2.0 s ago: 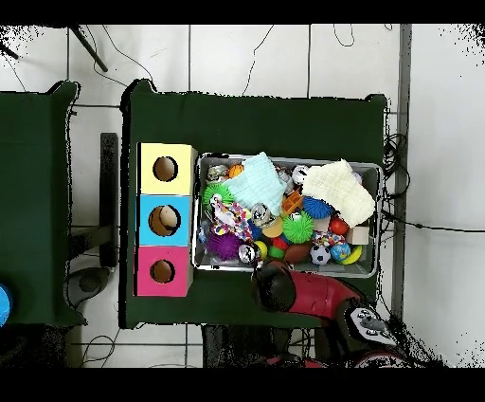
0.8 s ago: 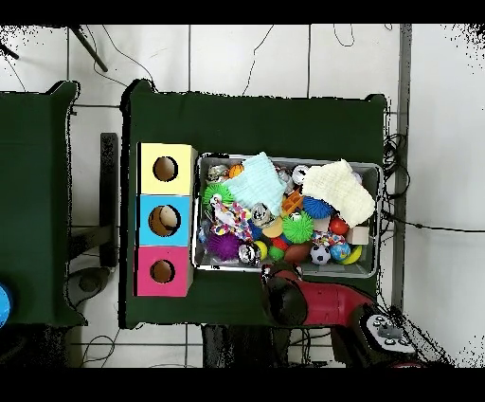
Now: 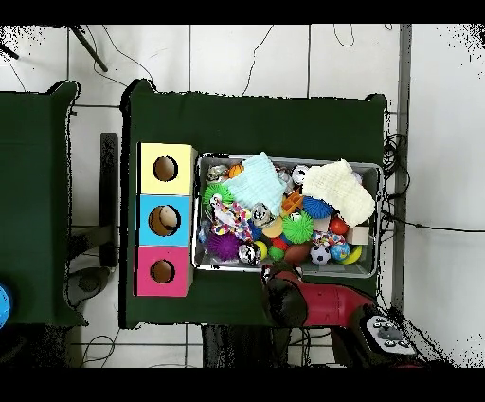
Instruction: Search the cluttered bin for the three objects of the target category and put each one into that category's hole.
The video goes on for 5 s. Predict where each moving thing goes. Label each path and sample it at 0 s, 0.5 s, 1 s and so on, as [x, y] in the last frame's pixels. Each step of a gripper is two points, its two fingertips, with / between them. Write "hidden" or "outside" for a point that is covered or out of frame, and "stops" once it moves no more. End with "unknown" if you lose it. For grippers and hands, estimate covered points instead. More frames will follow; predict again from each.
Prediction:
gripper: [281, 262]/[281, 262] [283, 266]/[283, 266] [284, 276]/[284, 276] [283, 278]/[283, 278] [280, 282]/[280, 282] [276, 291]/[276, 291] [273, 305]/[273, 305] [270, 315]/[270, 315] [269, 314]/[269, 314] [271, 310]/[271, 310] [271, 298]/[271, 298]

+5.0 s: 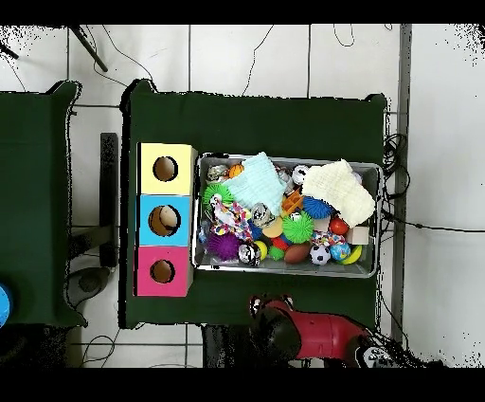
gripper: [271, 294]/[271, 294] [271, 284]/[271, 284] [271, 283]/[271, 283] [270, 284]/[270, 284] [271, 275]/[271, 275] [275, 260]/[275, 260] [270, 245]/[270, 245] [267, 232]/[267, 232] [269, 224]/[269, 224] stops

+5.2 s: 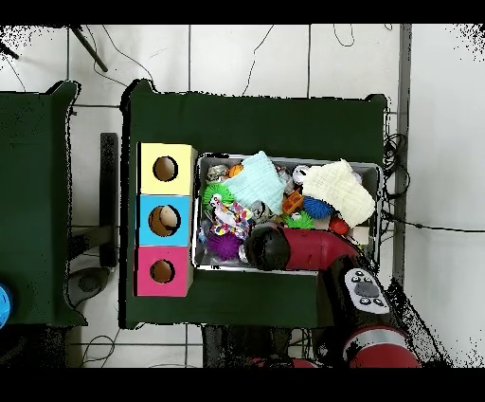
gripper: [270, 226]/[270, 226] [270, 228]/[270, 228] [270, 230]/[270, 230] [271, 231]/[271, 231] [274, 230]/[274, 230] [275, 231]/[275, 231] [275, 231]/[275, 231] [276, 221]/[276, 221] [278, 215]/[278, 215] [279, 213]/[279, 213] [280, 210]/[280, 210]

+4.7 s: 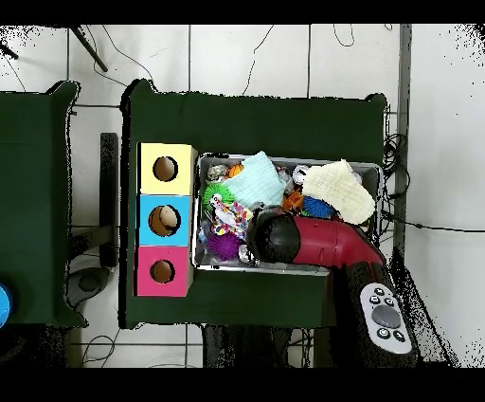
gripper: [279, 213]/[279, 213] [281, 206]/[281, 206] [282, 198]/[282, 198] [277, 191]/[277, 191] [270, 182]/[270, 182] [265, 176]/[265, 176] [266, 175]/[266, 175] [267, 180]/[267, 180] [271, 192]/[271, 192] [271, 197]/[271, 197] [270, 197]/[270, 197]

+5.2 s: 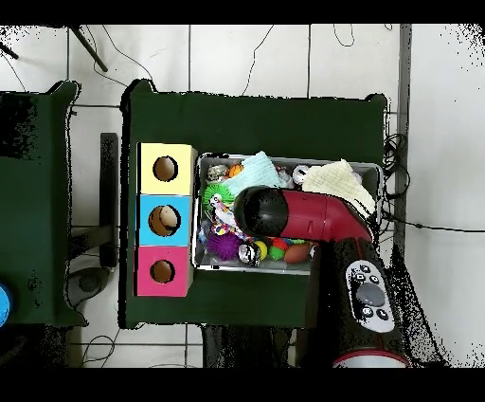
gripper: [269, 197]/[269, 197] [267, 197]/[267, 197] [267, 198]/[267, 198] [268, 198]/[268, 198] [271, 201]/[271, 201] [270, 207]/[270, 207] [270, 213]/[272, 213] [262, 217]/[277, 218] [261, 218]/[277, 219] [260, 218]/[276, 219] [254, 221]/[269, 221]

